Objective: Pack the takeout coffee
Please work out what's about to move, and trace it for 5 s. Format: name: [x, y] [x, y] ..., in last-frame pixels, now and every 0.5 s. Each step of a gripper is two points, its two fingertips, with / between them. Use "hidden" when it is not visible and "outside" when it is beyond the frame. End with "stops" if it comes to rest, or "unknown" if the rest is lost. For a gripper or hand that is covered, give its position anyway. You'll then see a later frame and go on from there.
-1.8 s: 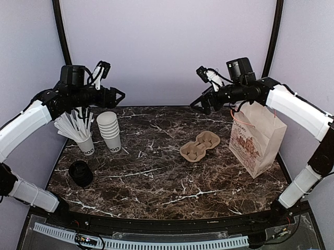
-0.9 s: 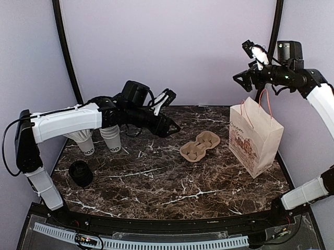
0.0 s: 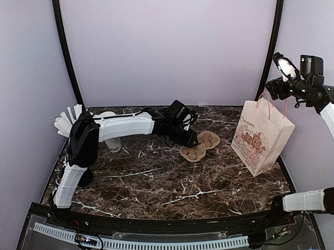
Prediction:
brown cardboard cup carrier: [200, 146] [200, 146] [200, 146] [198, 144] [177, 129] [163, 120] stops
stack of white paper cups: [110, 134] [110, 134] [110, 134] [110, 134] [110, 134] [110, 134] [110, 134] [110, 134] [110, 134] [110, 134] [117, 136]
robot's left gripper: [189, 142]/[197, 145] [182, 141]/[191, 144] [183, 143]/[191, 146] [185, 145]/[189, 146] [165, 130]/[167, 130] [155, 117]/[165, 116] [133, 84]/[145, 84] [117, 109]/[128, 113] [112, 118]/[120, 121] [114, 121]/[115, 121] [119, 119]/[119, 119]
robot's right gripper: [266, 85]/[284, 78] [287, 98]/[302, 95] [280, 106]/[292, 104] [278, 107]/[289, 105] [277, 107]/[289, 105] [278, 100]/[291, 98] [238, 75]/[248, 68] [190, 167]/[191, 158] [188, 174]/[188, 165] [187, 173]/[187, 165] [175, 153]/[176, 147]

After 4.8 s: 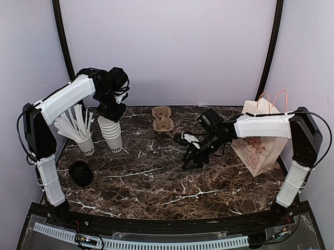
stack of white paper cups: [112, 134] [129, 138] [141, 140] [149, 140] [147, 140] hidden hidden hidden [147, 141] [147, 141] [142, 139]
white paper cup: [110, 126] [121, 126] [129, 124] [132, 108] [174, 140] [174, 164] [170, 173] stops
robot's left gripper: [116, 121]/[117, 121] [123, 111]/[124, 111] [130, 114]/[130, 114] [131, 101]/[131, 102] [176, 132]/[177, 133] [175, 171]/[176, 172] [174, 169]/[177, 176] [159, 115]/[169, 123] [147, 120]/[157, 124] [151, 130]/[157, 133] [150, 132]/[151, 133]
robot's right gripper: [183, 168]/[184, 161] [158, 131]/[163, 129] [140, 110]/[148, 115] [150, 109]/[157, 115] [204, 96]/[212, 93] [218, 107]/[224, 101] [218, 108]/[223, 102] [218, 104]/[223, 97] stops

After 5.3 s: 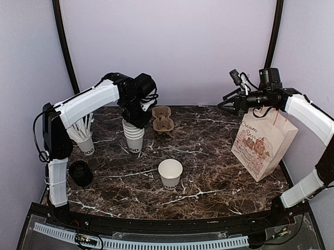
stack of white paper cups: [134, 135] [118, 118] [121, 119] [123, 119] stops
robot's left gripper: [141, 127]/[142, 127] [125, 110]/[125, 111] [128, 112]/[129, 113] [127, 106]/[131, 107] [123, 96]/[132, 99] [100, 139]/[109, 142] [88, 172]/[98, 174] [82, 163]/[92, 162] [85, 166]/[91, 165] [85, 167]/[89, 167] [83, 169]/[87, 169]
robot's right gripper: [218, 106]/[224, 99] [218, 106]/[224, 99] [219, 106]/[224, 99] [219, 106]/[224, 99] [219, 104]/[224, 97] [209, 109]/[214, 101] [205, 113]/[209, 103] [206, 115]/[210, 105] [206, 116]/[210, 106] stops

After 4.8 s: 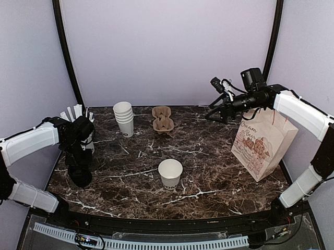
black plastic lid: [78, 171] [78, 171] [77, 173] [74, 168] [72, 159] [87, 157] [116, 140] [128, 136] [129, 135] [126, 141] [122, 156]
black plastic lid: [79, 172] [79, 173] [77, 174] [75, 170] [73, 161] [88, 159] [118, 141] [129, 136] [130, 136] [145, 152] [148, 163]
robot's left gripper: [83, 168]/[87, 168] [82, 170]/[87, 170] [82, 172]/[86, 171] [82, 169]/[84, 169] [80, 158]/[82, 158] [95, 156]/[96, 156] [120, 137]/[121, 137] [132, 132]/[133, 131] [132, 131]/[133, 131] [131, 139]/[131, 138] [129, 153]/[130, 152]
robot's right gripper: [206, 117]/[210, 107] [206, 117]/[211, 107] [206, 118]/[210, 108] [206, 118]/[211, 107] [206, 118]/[210, 108] [200, 122]/[203, 111] [157, 141]/[163, 132] [137, 134]/[146, 128] [135, 134]/[144, 131] [139, 144]/[149, 141] [148, 141]/[158, 139]

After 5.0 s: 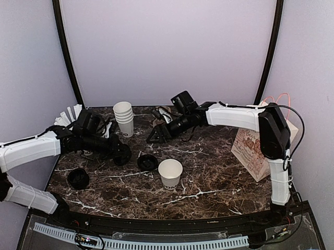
black plastic lid: [122, 155] [137, 188] stops
black plastic lid: [148, 163] [148, 163] [148, 163] [148, 163] [147, 163] [142, 161] [115, 166] [85, 167] [77, 169] [76, 174] [76, 174]
robot's left gripper: [129, 153]/[130, 152] [145, 190]/[147, 190] [141, 169]/[149, 170] [134, 160]/[142, 161] [137, 160]/[140, 160] [136, 161]/[138, 162] [107, 163]/[109, 163] [72, 170]/[74, 169] [65, 170]/[68, 170] [63, 174]/[69, 173] [72, 152]/[81, 151]
robot's right gripper: [148, 141]/[158, 139] [173, 110]/[182, 106] [175, 113]/[185, 106] [202, 102]/[213, 95] [201, 105]/[212, 99] [201, 106]/[211, 100] [199, 108]/[209, 102] stops

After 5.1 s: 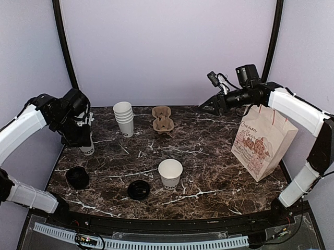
black plastic lid: [138, 190] [138, 190] hidden hidden hidden hidden hidden hidden hidden hidden [155, 86]
robot's left gripper: [82, 146]/[90, 145] [141, 182]/[146, 191] [139, 199]/[143, 208] [138, 195]/[142, 204] [138, 190]/[142, 198] [140, 192]/[143, 199] [143, 189]/[147, 197] [145, 193]/[147, 200] [142, 191]/[143, 194] [148, 120]/[150, 122] [156, 84]/[156, 83]
robot's right gripper: [200, 109]/[208, 103] [205, 117]/[209, 107] [197, 147]/[197, 132] [197, 147]/[197, 132] [197, 147]/[197, 132] [197, 147]/[197, 132] [196, 147]/[197, 132] [196, 147]/[197, 133] [196, 148]/[196, 133] [189, 116]/[190, 100] [172, 96]/[177, 76]

